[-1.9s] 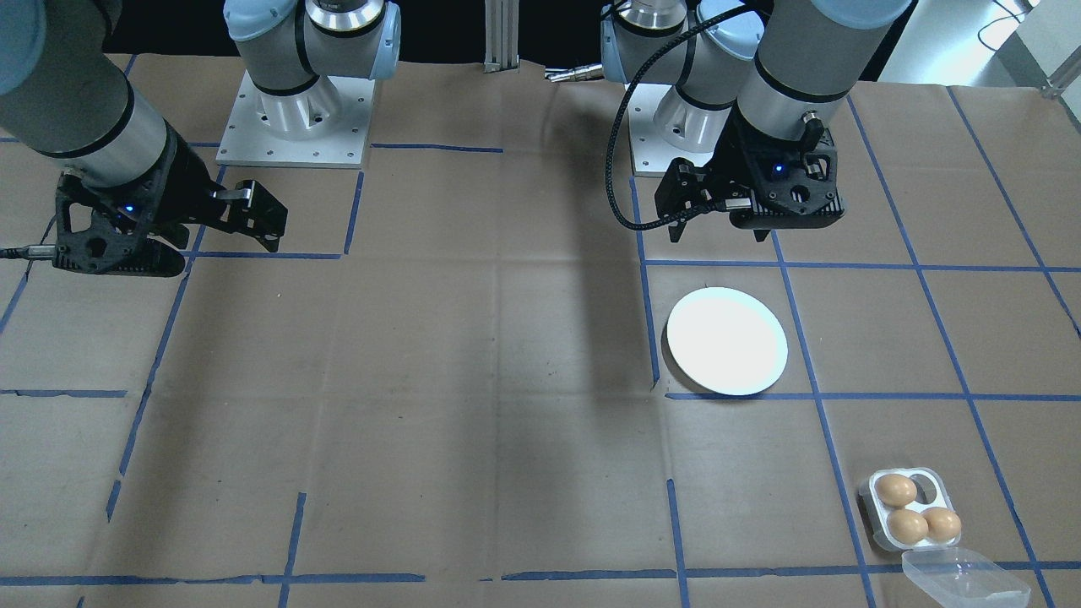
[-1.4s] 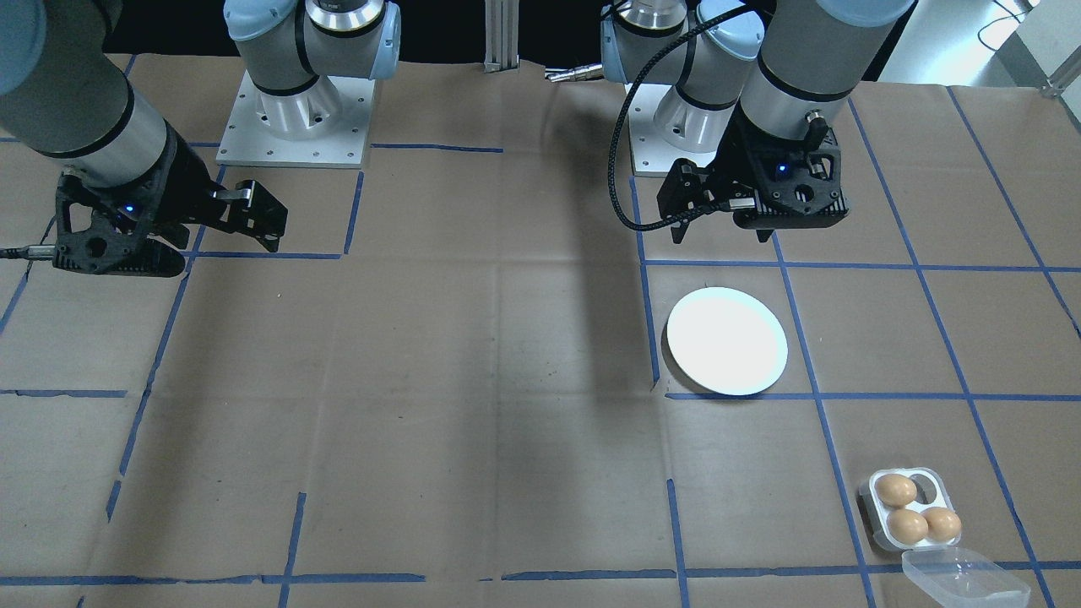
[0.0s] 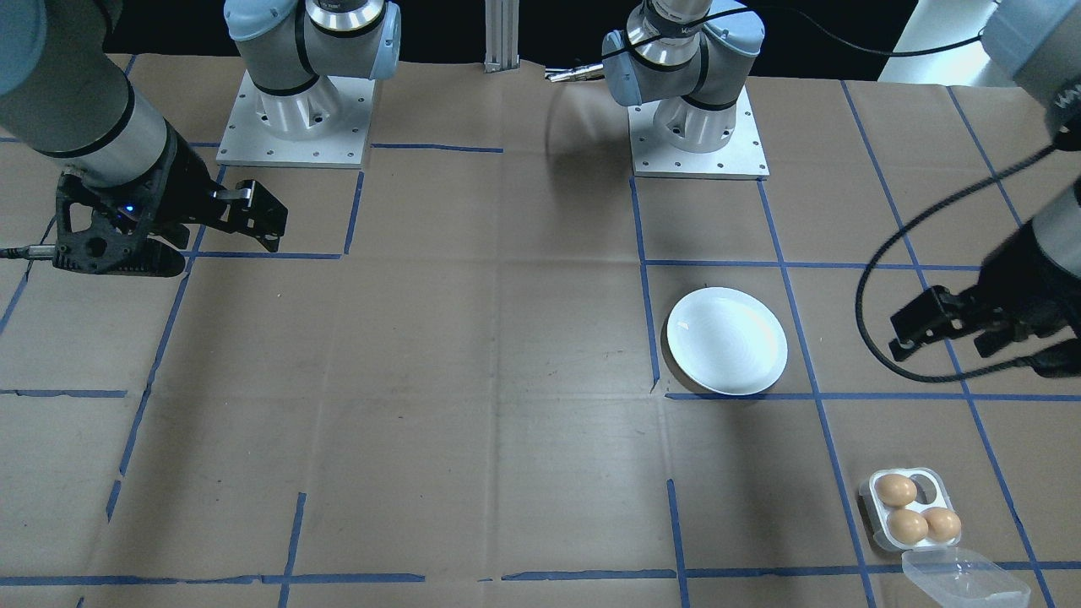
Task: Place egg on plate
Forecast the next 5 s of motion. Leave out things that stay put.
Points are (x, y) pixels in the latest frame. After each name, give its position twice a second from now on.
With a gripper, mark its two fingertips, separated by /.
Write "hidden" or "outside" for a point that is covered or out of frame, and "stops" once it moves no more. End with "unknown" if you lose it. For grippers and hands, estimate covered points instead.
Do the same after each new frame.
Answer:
brown egg: (897, 490) (897, 490) (897, 490) (897, 490) (897, 490) (899, 492) (906, 491) (917, 483) (909, 408) (848, 387) (785, 368)
robot's left gripper: (996, 367)/(916, 370) (1015, 412)/(942, 412) (979, 458)/(913, 459) (943, 481)/(882, 482) (924, 484)/(878, 485) (912, 486)/(887, 486) (904, 486)/(897, 487) (929, 467)/(923, 468) (911, 400)/(907, 401) (782, 352)/(780, 353) (748, 349)/(724, 352)

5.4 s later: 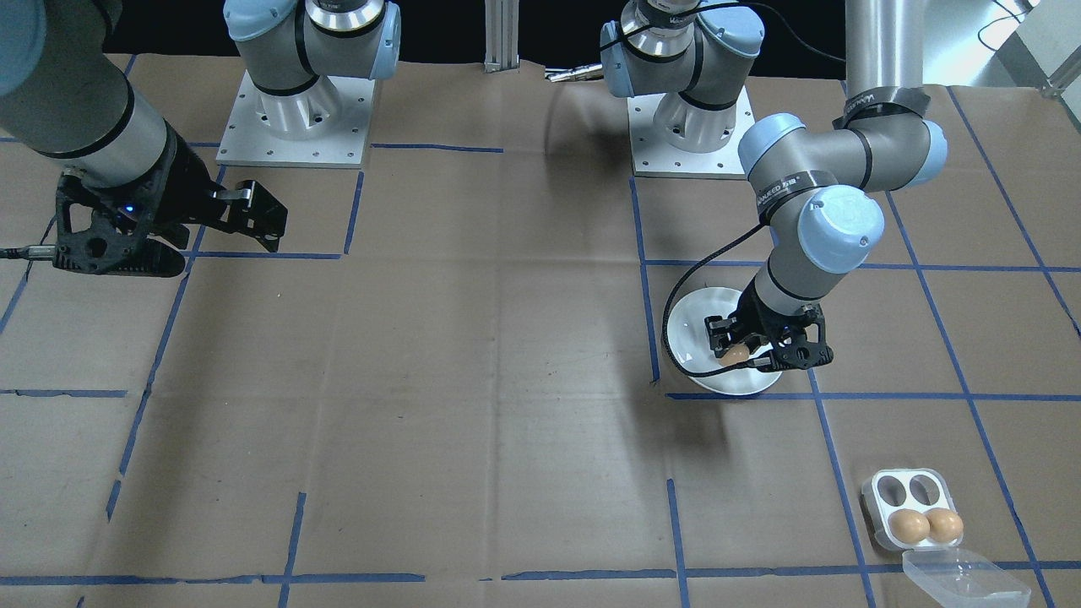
brown egg: (735, 353) (734, 364) (733, 375) stops
robot's left gripper: (766, 344)/(710, 351) (797, 324)/(735, 332) (851, 336)/(782, 345) (930, 401)/(855, 400) (1014, 445)/(936, 425) (1022, 496)/(951, 448) (1000, 529)/(944, 468) (980, 546)/(930, 488) (966, 544)/(927, 500) (955, 536)/(930, 507) (954, 534)/(936, 513)

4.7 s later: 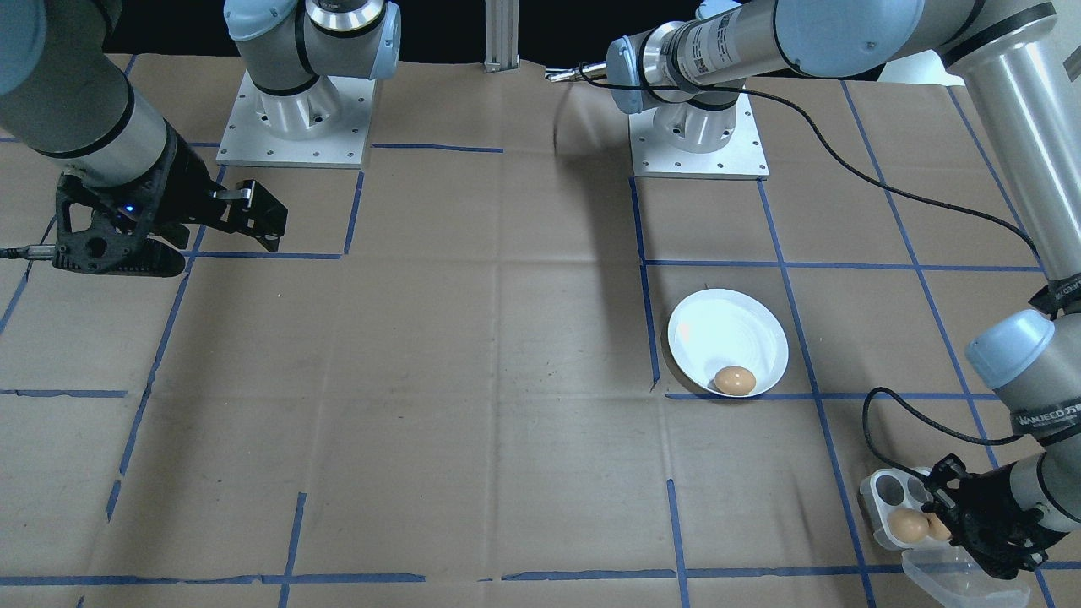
brown egg: (943, 524) (945, 525) (955, 499) (938, 446) (814, 359) (745, 323) (720, 322) (700, 313) stops
robot's left gripper: (953, 534)/(933, 511) (961, 535)/(942, 513) (993, 505)/(971, 483) (932, 433)/(906, 418) (811, 345)/(787, 339) (749, 322)/(723, 319) (761, 330)/(703, 324) (787, 327)/(725, 325) (843, 328)/(775, 332) (939, 415)/(872, 425) (999, 507)/(932, 513)

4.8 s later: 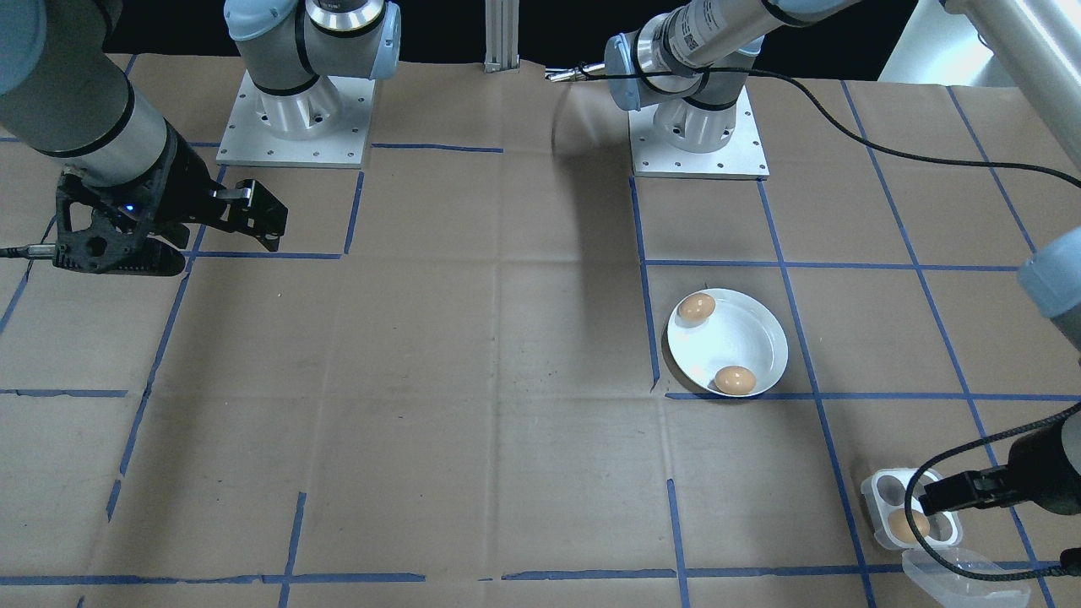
brown egg: (909, 525) (909, 525) (909, 525) (909, 525) (914, 522) (927, 514) (924, 494) (848, 423) (772, 352) (754, 332) (763, 336)
robot's left gripper: (994, 492)/(926, 501) (979, 510)/(915, 513) (960, 517)/(900, 520) (943, 520)/(899, 521) (924, 521)/(901, 522) (927, 519)/(909, 519) (949, 470)/(931, 471) (846, 355)/(829, 357) (769, 327)/(745, 330) (779, 326)/(724, 332) (813, 312)/(752, 319)

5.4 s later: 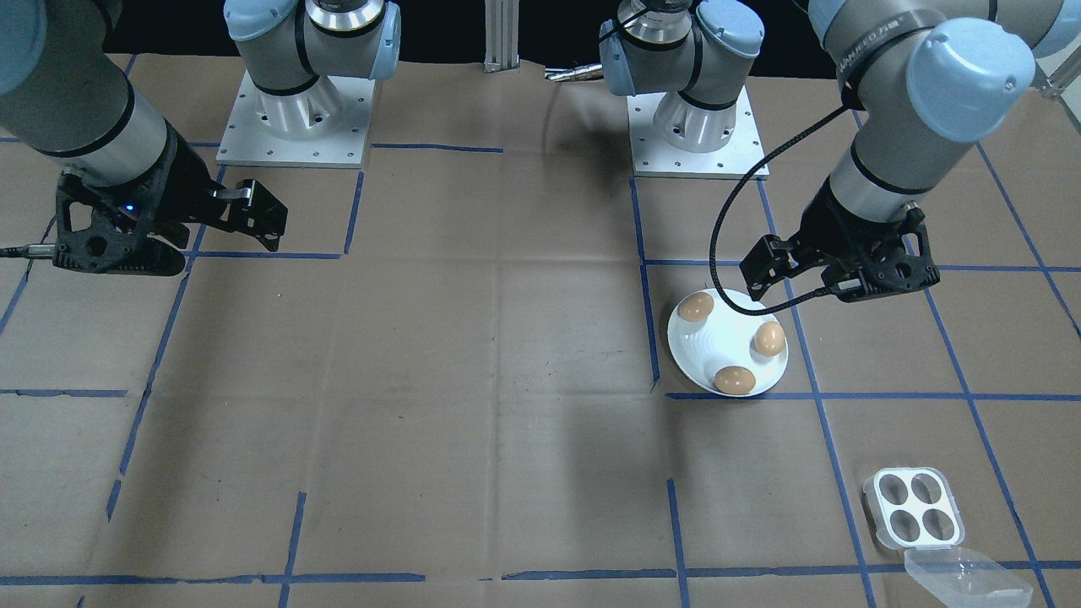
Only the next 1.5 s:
robot's left gripper: (819, 278)/(749, 290) (766, 241)/(690, 253) (755, 222)/(677, 232) (760, 223)/(680, 227)

